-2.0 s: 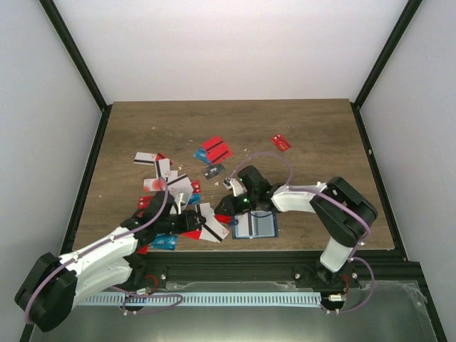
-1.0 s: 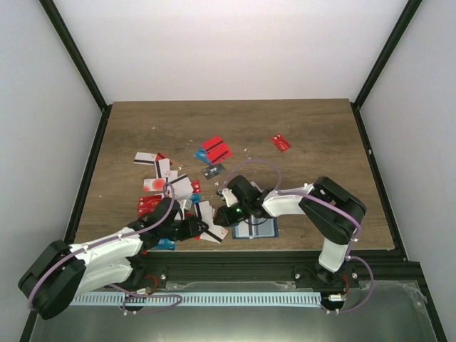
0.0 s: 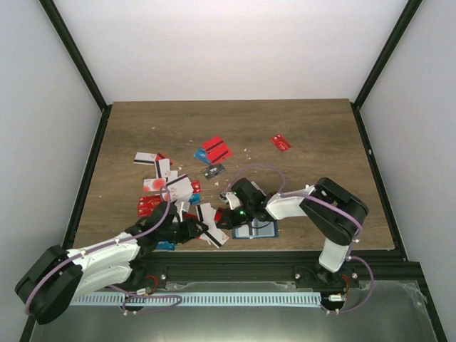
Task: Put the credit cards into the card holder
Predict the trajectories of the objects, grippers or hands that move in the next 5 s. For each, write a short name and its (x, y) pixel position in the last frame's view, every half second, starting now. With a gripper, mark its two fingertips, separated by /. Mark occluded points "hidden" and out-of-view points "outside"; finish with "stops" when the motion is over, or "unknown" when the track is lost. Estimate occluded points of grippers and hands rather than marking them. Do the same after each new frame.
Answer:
white floral card: (214, 234) (214, 239) (218, 242) (219, 243) (219, 243) (218, 240) (218, 239) hidden hidden hidden (242, 200)
robot's left gripper: (202, 230)/(208, 227) (206, 227)/(212, 225) (208, 231)/(214, 229) (211, 232)/(211, 232) (211, 230)/(211, 230) (209, 227)/(209, 226) (208, 226)/(209, 226) (208, 226)/(208, 226) (208, 223)/(208, 223) (203, 220)/(209, 216) (202, 207)/(210, 205)
robot's right gripper: (217, 226)/(217, 226) (219, 231)/(219, 231) (217, 231)/(217, 231) (220, 232)/(220, 232) (221, 223)/(225, 223) (221, 241)/(235, 233) (205, 246)/(225, 231) (211, 248)/(227, 235) (218, 239)/(220, 238) (221, 233)/(221, 233) (245, 202)/(245, 202)

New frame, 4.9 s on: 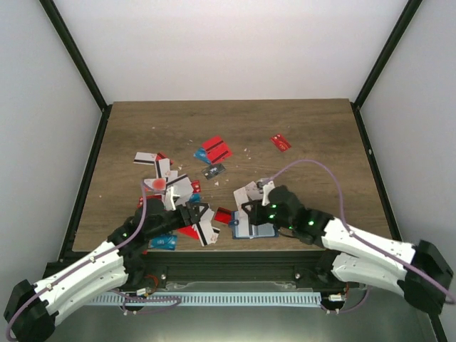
white floral card: (242, 201) (241, 198) (238, 199) (237, 199) (241, 201) (250, 210) (248, 212) (251, 212) (254, 215) stops
robot's left gripper: (199, 209)/(208, 206) (217, 203)/(222, 204) (228, 205)/(230, 207) (236, 203)/(236, 203) (239, 206)/(239, 206) (249, 212)/(249, 212) (247, 214)/(247, 214) (251, 216)/(252, 216) stops
robot's right gripper: (242, 206)/(242, 206) (242, 202)/(242, 202) (238, 204)/(238, 204) (238, 204)/(238, 204) (255, 200)/(263, 201) (274, 218)/(282, 221) (278, 228)/(282, 230) (275, 229)/(278, 231) (270, 229)/(273, 230) stops

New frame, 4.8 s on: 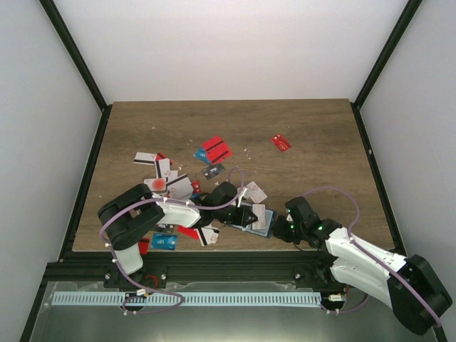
blue card holder: (253, 219) (251, 218) (249, 217) (247, 216) (246, 216) (246, 217) (245, 217) (242, 217) (233, 215) (229, 214) (228, 214)
white floral card: (259, 217) (254, 214) (250, 212) (246, 210) (248, 214) (250, 217) (252, 217) (250, 217) (240, 216) (236, 215) (235, 215)
red card with black stripe: hidden hidden hidden (226, 217) (226, 217) (226, 217) (226, 217) (224, 217) (216, 213) (212, 212) (212, 212)
robot's left gripper: (256, 218)/(256, 218) (250, 217)/(250, 217) (248, 214)/(248, 214) (242, 211)/(242, 211) (243, 215)/(244, 216) (246, 217)/(246, 217) (249, 219)/(249, 219) (245, 218)/(252, 218) (232, 215)/(245, 217) (223, 207)/(239, 210) (227, 208)/(231, 209)
robot's right gripper: (270, 229)/(272, 230) (269, 229)/(272, 230) (267, 226)/(270, 227) (265, 221)/(268, 222) (264, 219)/(268, 221) (264, 219)/(267, 220) (264, 219)/(268, 220) (267, 220)/(270, 222) (268, 221)/(272, 222) (261, 220)/(264, 221) (254, 218)/(256, 219)

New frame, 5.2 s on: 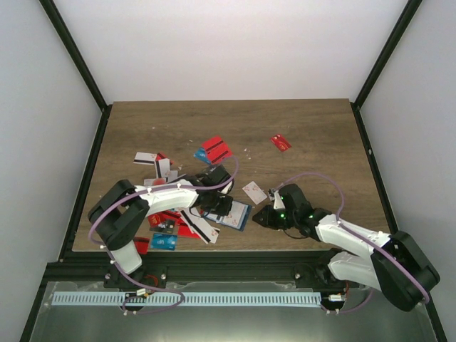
robot's left gripper: (226, 210)/(228, 210) (225, 210)/(228, 210) (230, 213)/(232, 213) (234, 216)/(237, 217) (233, 210)/(238, 210) (229, 211)/(234, 212) (230, 217)/(235, 218) (232, 218)/(236, 219) (235, 218)/(238, 218) (231, 215)/(234, 216) (216, 214)/(219, 214)
robot's right gripper: (253, 218)/(255, 219) (251, 219)/(253, 220) (246, 219)/(247, 219) (248, 219)/(250, 219) (247, 217)/(252, 217) (245, 220)/(251, 221) (243, 220)/(249, 222) (238, 218)/(243, 218) (233, 219)/(240, 219) (228, 215)/(235, 215) (213, 215)/(221, 214)

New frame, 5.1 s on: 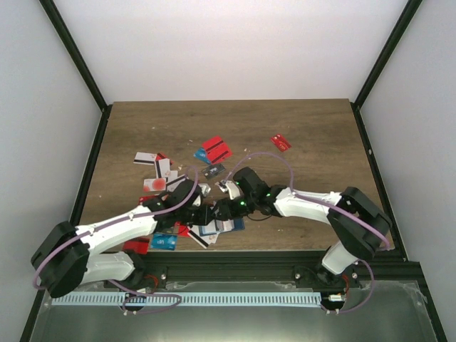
robot's left gripper: (212, 216)/(215, 216) (196, 213)/(200, 212) (189, 216)/(199, 215) (193, 220)/(203, 219) (195, 221)/(202, 221) (197, 221)/(202, 220) (200, 220)/(204, 220) (202, 221)/(207, 221) stops
robot's right gripper: (210, 217)/(218, 216) (206, 223)/(215, 222) (212, 214)/(222, 213) (235, 216)/(253, 217) (226, 217)/(240, 219) (222, 217)/(235, 219) (221, 215)/(231, 216) (211, 217)/(221, 217) (206, 218)/(216, 218) (202, 217)/(211, 216) (214, 218)/(223, 217)

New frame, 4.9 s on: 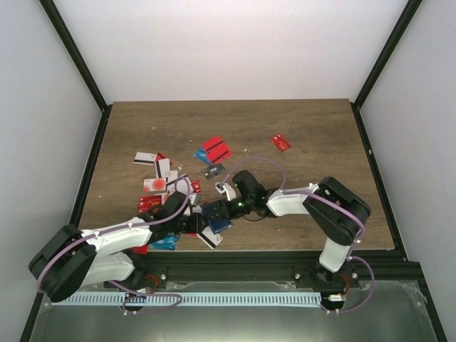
blue card holder: (217, 217) (222, 217) (228, 214) (231, 211) (232, 212) (228, 213) (226, 214) (230, 216) stops
robot's left gripper: (203, 223)/(209, 223) (207, 222)/(216, 225) (209, 217)/(219, 220) (211, 212)/(222, 217) (223, 210)/(223, 210) (212, 215)/(214, 215) (194, 213)/(201, 212) (200, 212)/(208, 213) (203, 214)/(211, 215) (205, 212)/(214, 213) (208, 212)/(216, 213)
robot's right gripper: (206, 217)/(215, 216) (215, 218)/(224, 217) (219, 215)/(228, 214) (221, 214)/(230, 213) (222, 212)/(231, 212) (219, 216)/(228, 215) (218, 215)/(227, 214) (221, 216)/(231, 216) (221, 217)/(231, 217) (217, 214)/(227, 213) (217, 216)/(227, 215)

